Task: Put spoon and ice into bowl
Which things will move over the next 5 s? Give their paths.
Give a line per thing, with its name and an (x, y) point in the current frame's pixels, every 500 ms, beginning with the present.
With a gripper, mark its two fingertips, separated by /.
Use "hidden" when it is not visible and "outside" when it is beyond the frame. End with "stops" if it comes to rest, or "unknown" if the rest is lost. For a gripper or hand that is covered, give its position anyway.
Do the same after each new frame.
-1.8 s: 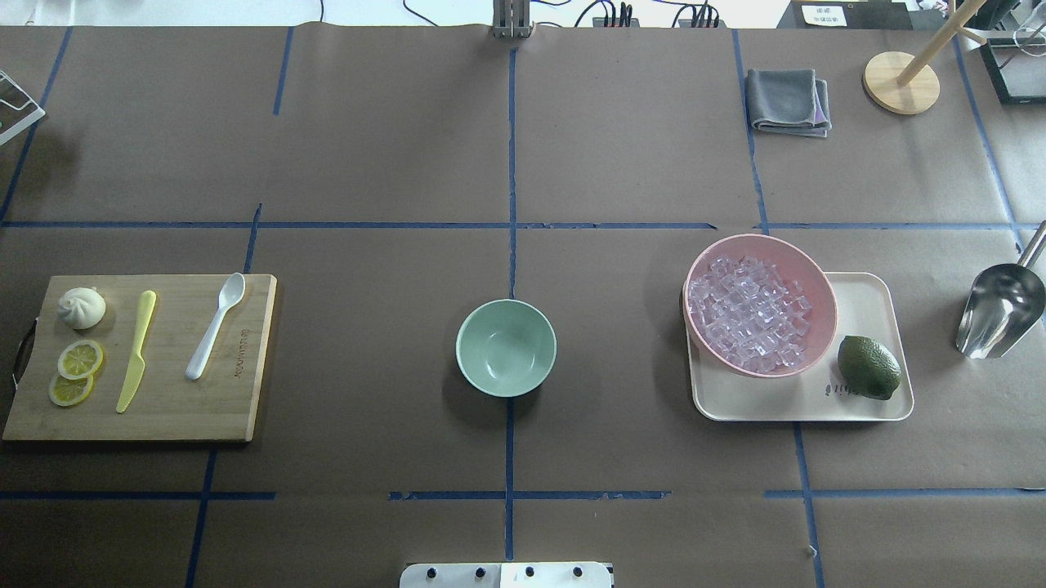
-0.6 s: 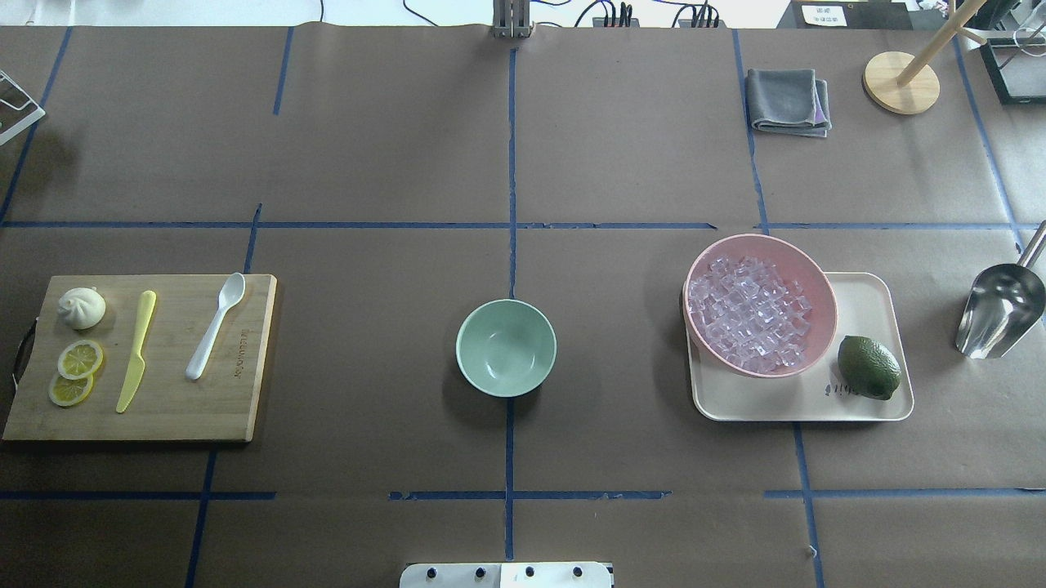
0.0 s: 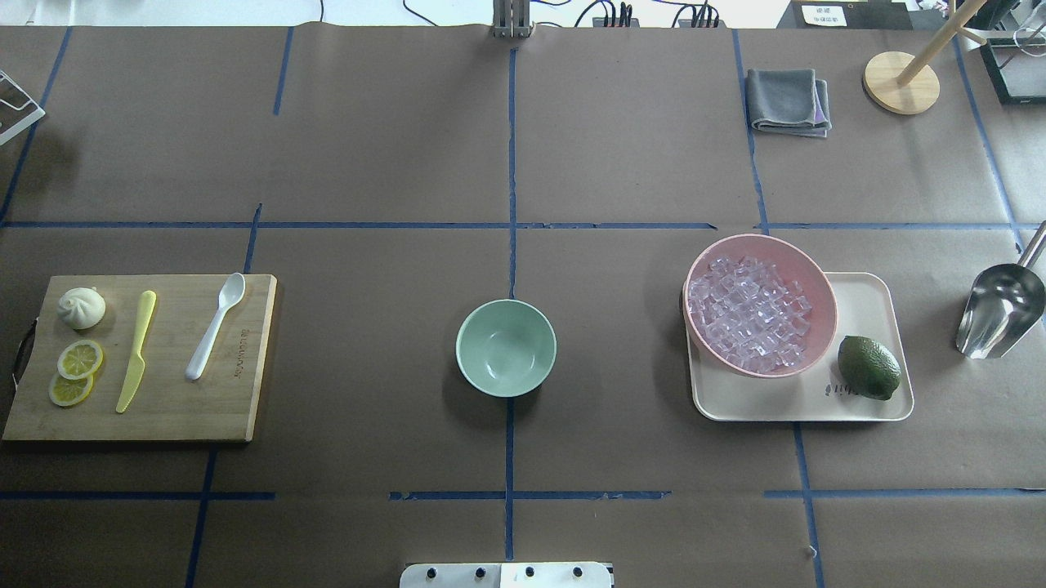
white plastic spoon: (216, 323) (216, 323) (216, 323) (216, 323) (216, 323) (216, 323) (261, 311) (377, 325) (475, 343) (501, 369) (492, 366)
robot's left gripper: outside (80, 219)/(138, 226) (162, 274)/(221, 290) (189, 301)/(240, 317) (205, 314)/(239, 325) (221, 319)/(229, 321) (262, 298)/(271, 300) (402, 299)/(411, 300) (480, 339)/(489, 341) (490, 351)/(519, 358) (462, 333)/(525, 347)

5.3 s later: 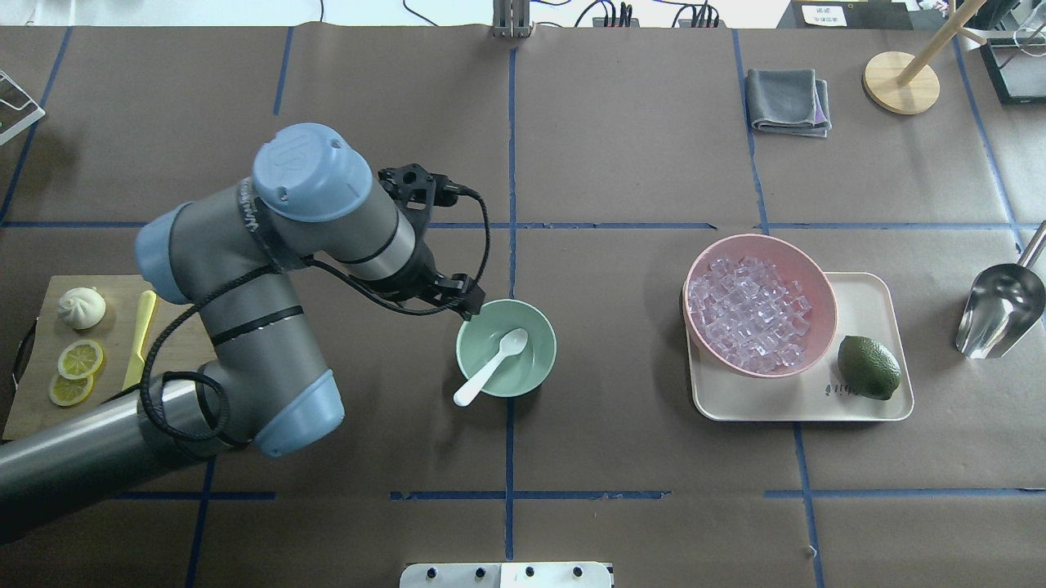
robot's left gripper: (412, 303)/(472, 316) (247, 227)/(302, 252) (11, 184)/(67, 203) outside outside stops
robot's right gripper: outside outside outside outside outside (1014, 237)/outside (872, 256)/(930, 242) (752, 286)/(810, 261) (737, 310)/(793, 282) (739, 316)/(792, 286) (740, 321)/(791, 291)

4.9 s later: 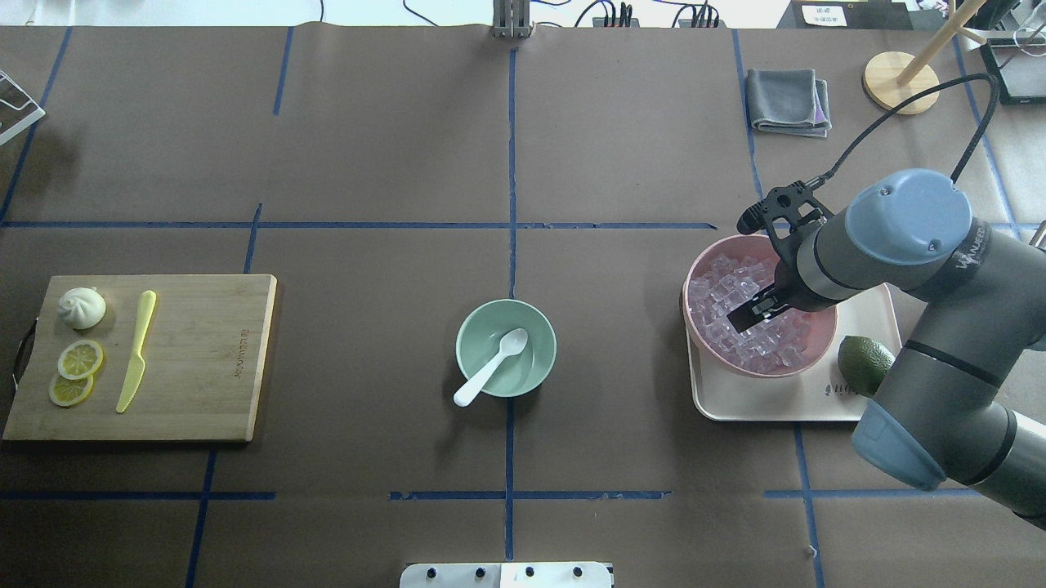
clear ice cube: (765, 320) (765, 320) (765, 317) (726, 295) (633, 320) hidden hidden hidden hidden (513, 340) (513, 340)
robot's right gripper: (739, 320)/(791, 290) (747, 320)/(783, 299) (760, 313)/(773, 306) (720, 294)/(735, 293) (627, 310)/(643, 314) (532, 334)/(547, 340) (513, 336)/(527, 342) (512, 337)/(526, 342) (493, 329)/(536, 345) (492, 297)/(555, 316) (572, 234)/(637, 242)

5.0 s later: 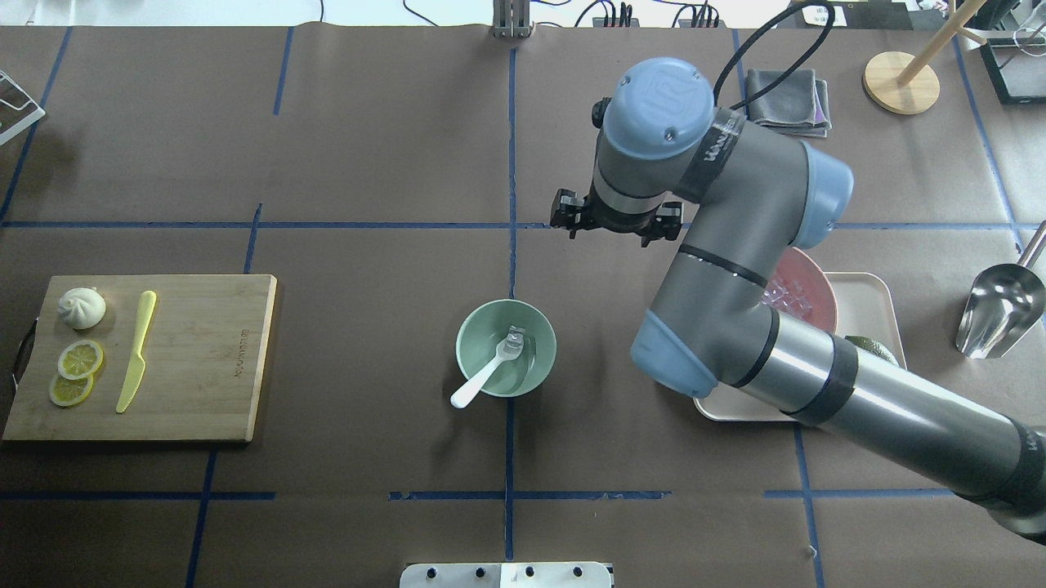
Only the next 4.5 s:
robot's right gripper: (573, 234)/(638, 241) (677, 193)/(744, 192) (851, 186)/(917, 171) (1044, 210)/outside outside outside outside outside outside outside

